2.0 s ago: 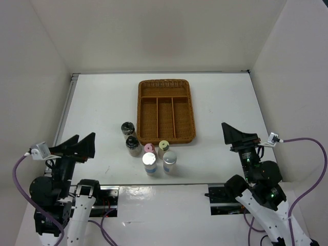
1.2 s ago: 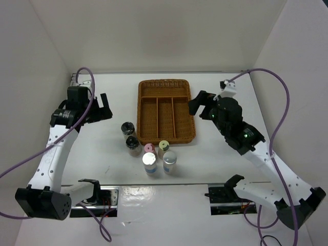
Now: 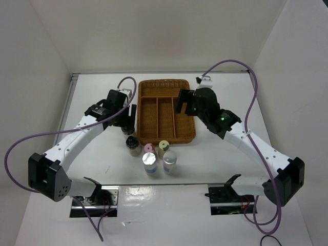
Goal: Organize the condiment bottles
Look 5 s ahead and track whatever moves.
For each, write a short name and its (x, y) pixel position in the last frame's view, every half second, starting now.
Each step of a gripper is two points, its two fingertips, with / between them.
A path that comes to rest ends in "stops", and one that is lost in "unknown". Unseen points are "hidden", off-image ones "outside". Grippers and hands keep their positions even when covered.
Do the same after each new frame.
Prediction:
black-capped bottle of white powder: (129, 131) (129, 131) (129, 131) (126, 131) (124, 116) (134, 102) (146, 101) stops
robot's left gripper: (118, 122)/(133, 124) (122, 124)/(132, 125) (125, 126)/(131, 126) (125, 125)/(128, 126) (121, 105)/(123, 105) (135, 95)/(137, 95) (146, 90)/(148, 90) (147, 93)/(149, 94) (146, 93)/(149, 94) (141, 92)/(155, 95) (128, 80)/(146, 82)
robot's right gripper: (175, 104)/(192, 105) (177, 106)/(194, 107) (179, 107)/(197, 108) (179, 108)/(196, 109) (177, 109)/(194, 111) (175, 114)/(192, 115) (171, 123)/(188, 121) (163, 136)/(179, 129) (161, 141)/(176, 134) (157, 147)/(171, 138) (157, 149)/(169, 142)

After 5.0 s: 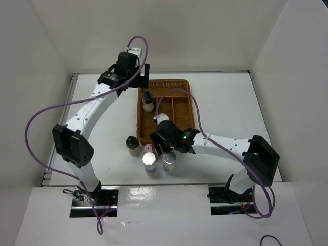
yellow-green-capped bottle: (163, 149) (163, 149) (167, 138) (179, 109) (170, 100) (166, 103) (165, 104) (165, 103) (165, 103) (165, 103) hidden
robot's left gripper: (128, 80)/(146, 82) (114, 83)/(132, 83) (101, 88)/(120, 87) (97, 95)/(116, 93) (103, 105)/(120, 103) (105, 108)/(123, 107) (111, 114)/(129, 114) (121, 125)/(137, 127) (123, 134)/(138, 135) (124, 138)/(136, 139) (128, 138)/(134, 139)
robot's right gripper: (157, 149)/(169, 142) (158, 148)/(166, 143) (160, 137)/(169, 134) (178, 100)/(189, 100) (166, 96)/(176, 95) (160, 96)/(168, 94) (160, 101)/(168, 99) (159, 102)/(174, 99) (167, 95)/(184, 94) (170, 103)/(187, 103) (164, 108)/(181, 106)

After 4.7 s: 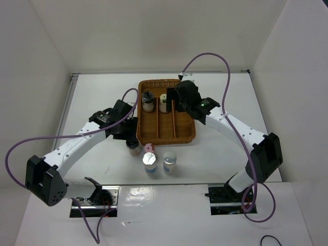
black-capped bottle of brown spice: (133, 146) (132, 143) (131, 137) (127, 125) (126, 114) (134, 109) (143, 112) (147, 115) stops
robot's left gripper: (125, 138)/(136, 139) (129, 138)/(134, 138) (126, 126)/(131, 127) (123, 116)/(128, 116) (118, 107)/(123, 107) (129, 99)/(133, 99) (138, 102)/(143, 103) (144, 107)/(148, 108) (145, 107)/(149, 108) (136, 103)/(152, 105) (101, 99)/(120, 97)
robot's right gripper: (168, 104)/(186, 103) (163, 112)/(180, 110) (149, 130)/(164, 123) (143, 147)/(156, 136) (142, 150)/(155, 139) (146, 144)/(162, 137) (161, 124)/(178, 122) (163, 127)/(181, 125) (160, 132)/(177, 129) (146, 139)/(162, 133) (141, 150)/(156, 142)

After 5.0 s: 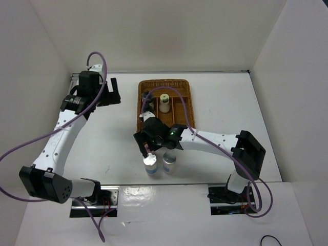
pink-capped bottle: (150, 152) (149, 152) (149, 149) (160, 128) (172, 110) (168, 115) (166, 117) (165, 114) stops
robot's left gripper: (101, 99)/(120, 97) (93, 105)/(111, 101) (94, 107)/(112, 103) (98, 115)/(115, 111) (108, 119)/(123, 117) (114, 120)/(128, 120) (123, 124)/(136, 128) (131, 129)/(143, 135) (135, 132)/(147, 139) (133, 132)/(146, 137) (130, 131)/(144, 136)
robot's right gripper: (141, 150)/(156, 142) (142, 152)/(154, 145) (144, 148)/(152, 143) (158, 115)/(168, 112) (170, 105)/(179, 103) (161, 110)/(170, 107) (160, 112)/(169, 109) (158, 113)/(173, 109) (170, 107)/(188, 102) (173, 142)/(187, 132) (167, 160)/(179, 147)

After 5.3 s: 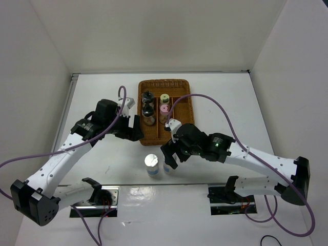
silver-lidded jar with blue label: (170, 162) (170, 162) (170, 162) (170, 162) (172, 157) (184, 127) (190, 102) (183, 95) (181, 100) stops
robot's left gripper: (129, 132)/(143, 136) (127, 132)/(142, 136) (126, 132)/(141, 136) (126, 131)/(141, 135) (126, 131)/(141, 135) (131, 134)/(145, 141) (138, 135)/(149, 146) (140, 135)/(150, 147) (140, 135)/(150, 148) (143, 141)/(154, 153) (149, 149)/(159, 162)
robot's right gripper: (166, 162)/(178, 149) (164, 162)/(177, 150) (163, 164)/(176, 153) (163, 163)/(174, 155) (165, 161)/(175, 153) (182, 123)/(195, 121) (185, 99)/(198, 97) (178, 91)/(189, 90) (175, 97)/(186, 95) (175, 94)/(191, 93) (210, 80)/(226, 88)

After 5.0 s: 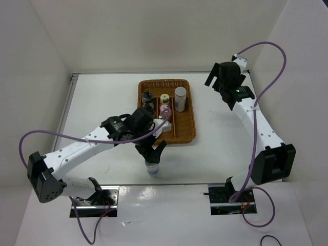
silver-lidded jar with blue label: (152, 166) (152, 166) (152, 165) (153, 160) (171, 139) (184, 122) (186, 111) (181, 109) (183, 112) stops
robot's left gripper: (149, 149)/(159, 162) (148, 152)/(159, 166) (148, 155)/(156, 165) (150, 151)/(159, 160) (169, 127)/(178, 136) (182, 108)/(193, 117) (183, 101)/(194, 108) (180, 98)/(190, 104) (179, 104)/(189, 110) (179, 102)/(189, 108) (173, 103)/(188, 111)
robot's right gripper: (210, 80)/(227, 88) (215, 92)/(231, 100) (218, 91)/(233, 100) (218, 91)/(234, 100) (219, 98)/(234, 107) (219, 102)/(234, 111) (219, 103)/(234, 111) (218, 103)/(233, 112) (217, 104)/(232, 112) (217, 102)/(231, 110) (212, 103)/(227, 111)

